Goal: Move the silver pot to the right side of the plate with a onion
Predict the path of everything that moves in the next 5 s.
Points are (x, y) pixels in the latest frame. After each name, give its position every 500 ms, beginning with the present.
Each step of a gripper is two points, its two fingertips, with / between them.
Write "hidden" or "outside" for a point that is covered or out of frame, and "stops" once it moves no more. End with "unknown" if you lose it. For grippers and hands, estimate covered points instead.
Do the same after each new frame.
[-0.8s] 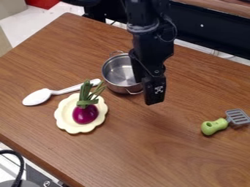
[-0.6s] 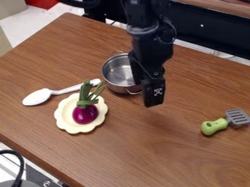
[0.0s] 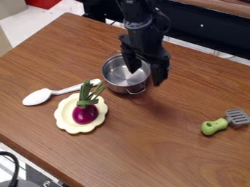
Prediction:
silver pot: (126, 73) (126, 73) (126, 73) (126, 73) (126, 74) (125, 76) (132, 79) (141, 83) (142, 104) (141, 126) (143, 132)
black robot gripper: (132, 73)/(157, 86) (133, 74)/(161, 80) (138, 77)/(168, 79) (139, 81)/(169, 82) (139, 82)/(162, 84) (141, 86)/(151, 89) (147, 91)/(154, 95) (154, 97)/(160, 102) (152, 121)/(157, 127) (146, 146)/(150, 154) (145, 149)/(152, 163)

